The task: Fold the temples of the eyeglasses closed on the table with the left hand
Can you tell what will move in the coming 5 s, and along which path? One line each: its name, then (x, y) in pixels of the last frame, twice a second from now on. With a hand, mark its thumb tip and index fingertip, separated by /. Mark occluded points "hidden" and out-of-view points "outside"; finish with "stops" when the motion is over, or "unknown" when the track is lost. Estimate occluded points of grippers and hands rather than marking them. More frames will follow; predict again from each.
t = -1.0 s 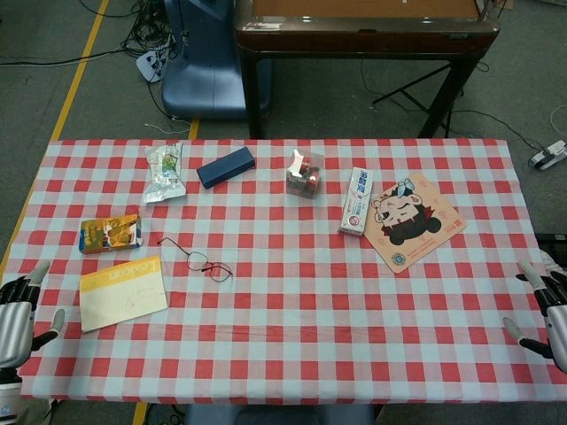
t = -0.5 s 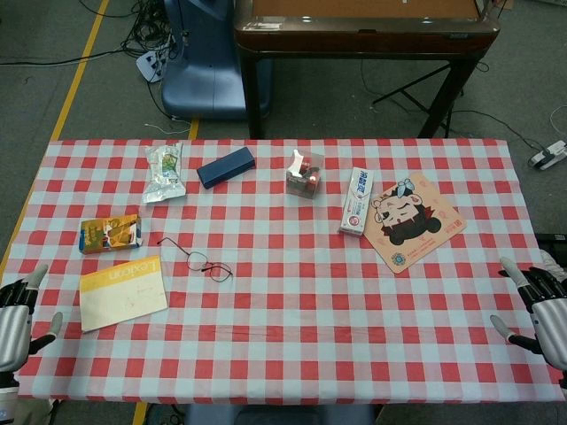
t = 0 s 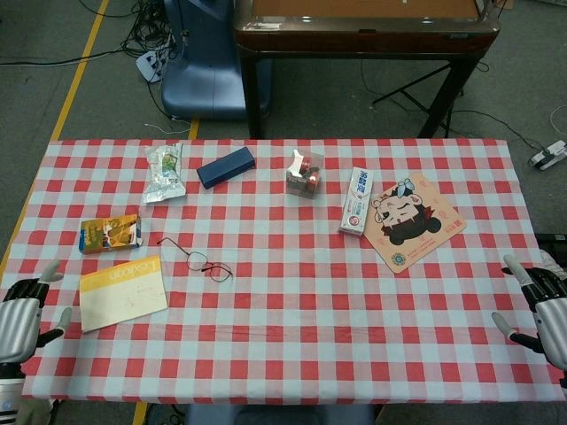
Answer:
left robot hand: (69, 309)/(58, 260) (120, 290)/(120, 246) (157, 279)/(163, 239) (171, 278)/(183, 242) (181, 292)/(195, 255) (187, 301)/(200, 264) (180, 306)/(196, 268) (180, 307)/(196, 268) (180, 304)/(197, 265) (206, 327)/(229, 289) (205, 307)/(226, 265)
right robot hand: (493, 313)/(506, 256) (497, 314)/(510, 257) (501, 314)/(514, 257) (506, 316)/(522, 258) (511, 318)/(529, 259) (514, 318)/(533, 261) stops

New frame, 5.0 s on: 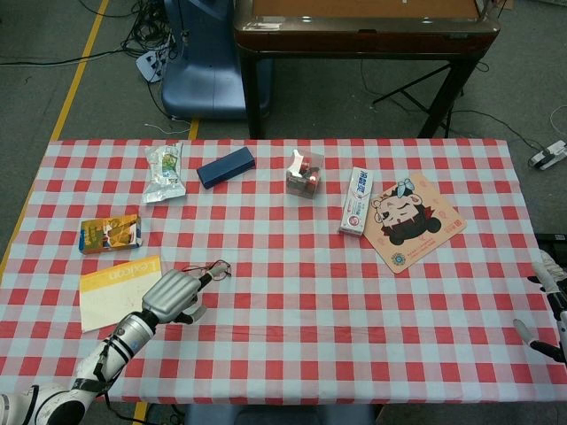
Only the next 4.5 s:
left robot hand: (205, 307)/(226, 265) (199, 298)/(216, 257) (193, 301)/(210, 259) (182, 306)/(199, 266) (174, 309)/(190, 271) (173, 309)/(187, 273) (177, 306)/(192, 268) (179, 307)/(195, 267) (178, 303)/(191, 265) (128, 277)/(129, 233)

